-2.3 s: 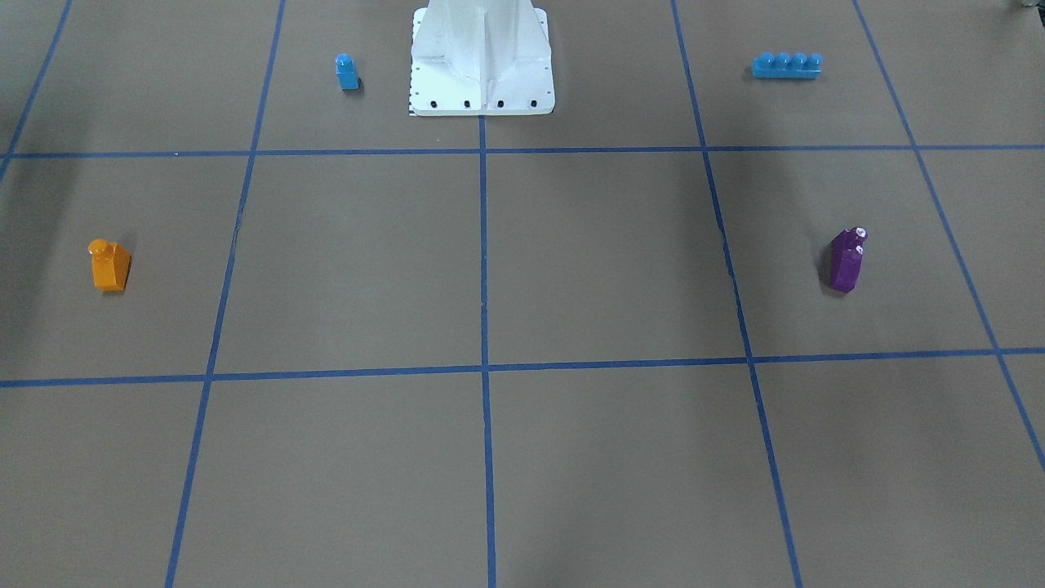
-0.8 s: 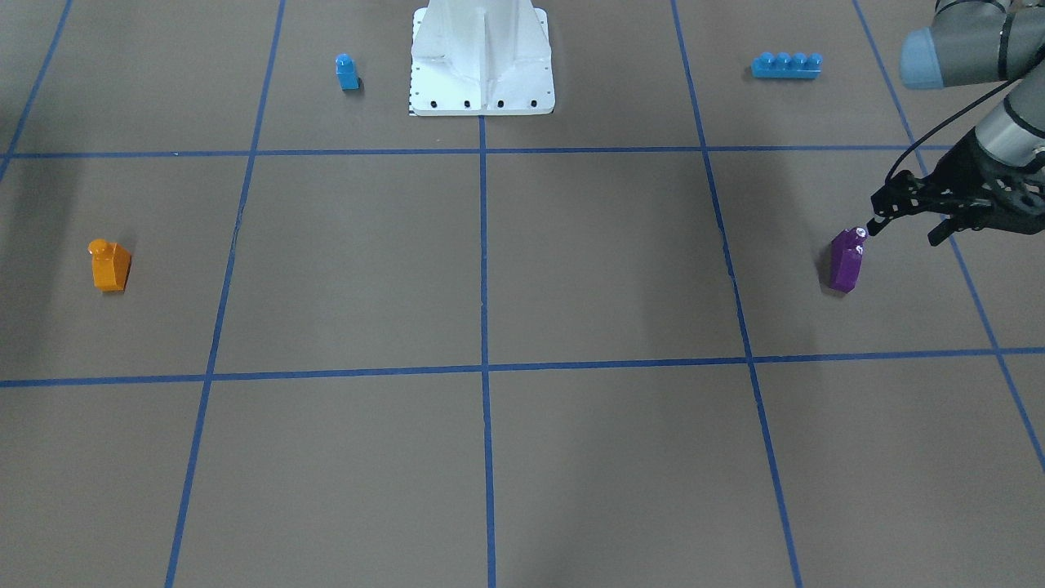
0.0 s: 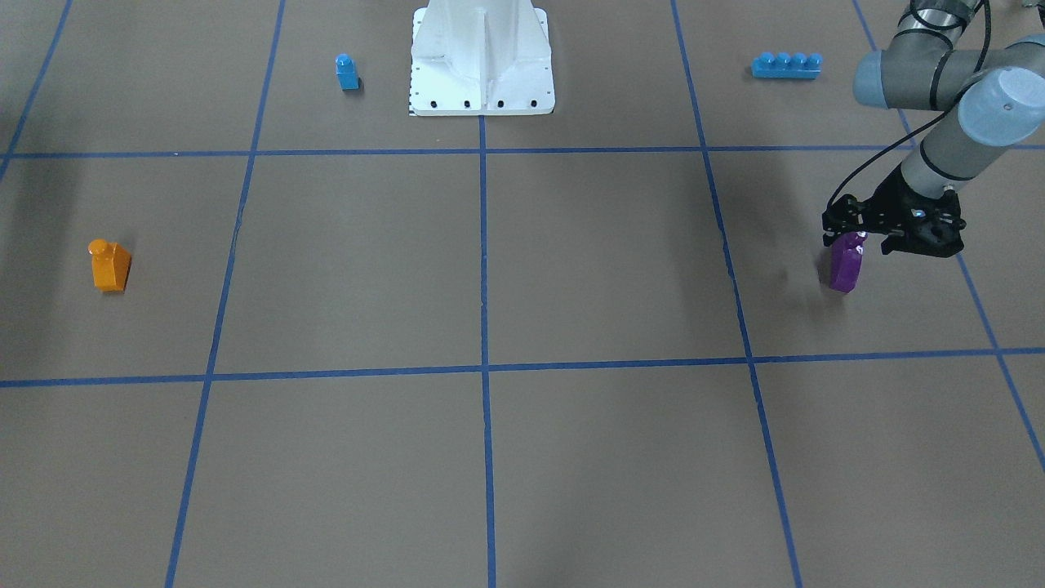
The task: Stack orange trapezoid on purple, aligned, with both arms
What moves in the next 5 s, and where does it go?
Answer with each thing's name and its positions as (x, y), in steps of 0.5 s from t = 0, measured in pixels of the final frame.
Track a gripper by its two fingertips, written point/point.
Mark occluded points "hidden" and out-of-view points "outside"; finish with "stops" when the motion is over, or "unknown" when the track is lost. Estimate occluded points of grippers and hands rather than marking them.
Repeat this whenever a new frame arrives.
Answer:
purple trapezoid block: (846, 260) (846, 260) (815, 259) (767, 257) (632, 266) (522, 288) (469, 310) stops
robot's left gripper: (881, 253)/(827, 245) (867, 260)/(816, 251) (842, 255)/(822, 251) (791, 247)/(771, 243) (643, 254)/(621, 249) (503, 279)/(482, 272) (485, 306)/(464, 299) (490, 309)/(471, 303) (503, 313)/(452, 296) (515, 318)/(457, 300) (519, 315)/(459, 298)
robot's right gripper: outside outside outside outside outside outside outside outside outside outside (50, 250)/outside

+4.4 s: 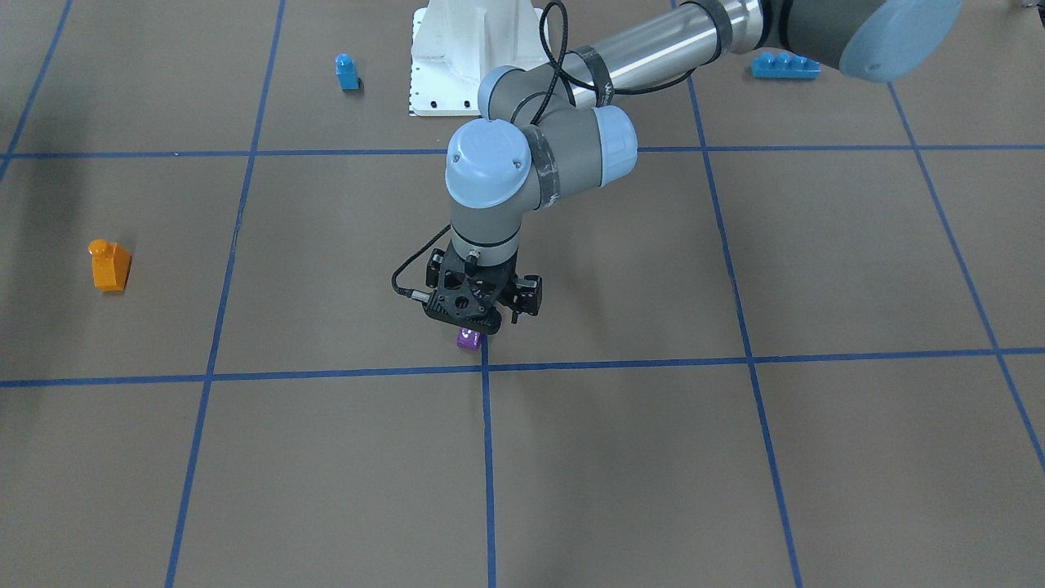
orange trapezoid block: (109, 266) (109, 266) (109, 266) (111, 265) (115, 262) (127, 259) (247, 269) (367, 279) (443, 284) (470, 288) (476, 292)
robot's left gripper: (512, 318)/(455, 300) (520, 316)/(459, 299) (522, 315)/(460, 298) (523, 316)/(462, 299) (536, 313)/(475, 297) (554, 313)/(493, 296) (659, 310)/(596, 293) (807, 301)/(741, 281) (915, 295)/(845, 275) stops
robot's right gripper: outside (27, 247)/outside (106, 256)/(47, 261) (130, 266)/(72, 270) (130, 267)/(99, 270) (144, 260)/(122, 262) (228, 274)/(204, 276) (379, 285)/(355, 284) (474, 282)/(451, 276) (483, 292)/(462, 284) (496, 304)/(476, 295)

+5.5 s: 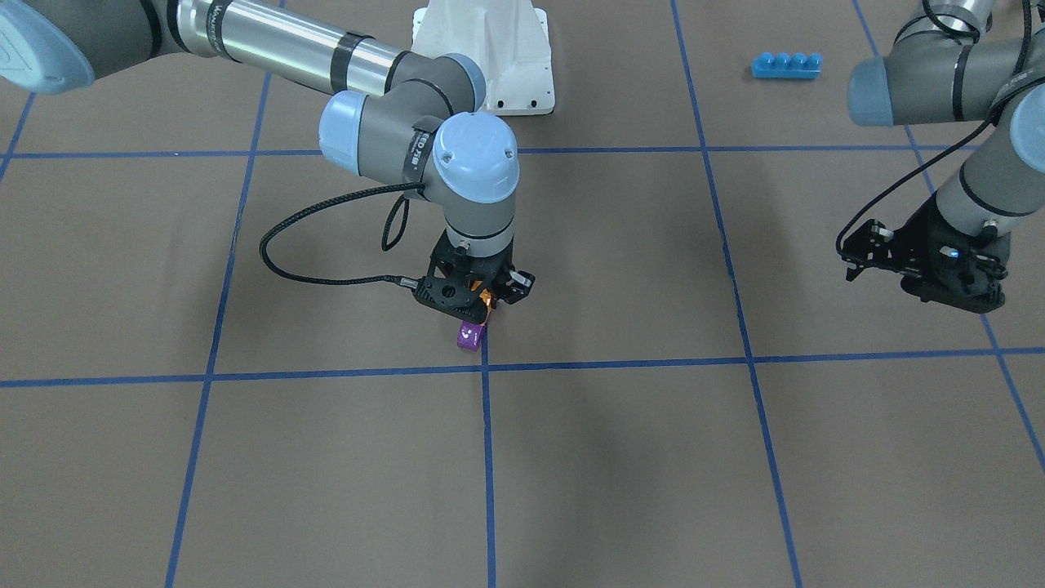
robot's left gripper: (922, 297)/(852, 277) (921, 297)/(852, 277) (921, 297)/(852, 277) (921, 297)/(852, 278) (921, 298)/(852, 279) (921, 299)/(852, 279) (950, 299)/(879, 279) (1037, 272)/(965, 252) outside/(1032, 224) outside outside
robot's right gripper: (495, 305)/(474, 297) (493, 302)/(472, 295) (493, 300)/(473, 292) (493, 298)/(473, 291) (494, 296)/(473, 289) (513, 298)/(462, 280) (436, 293)/(373, 279) (133, 312)/(57, 314) outside outside outside

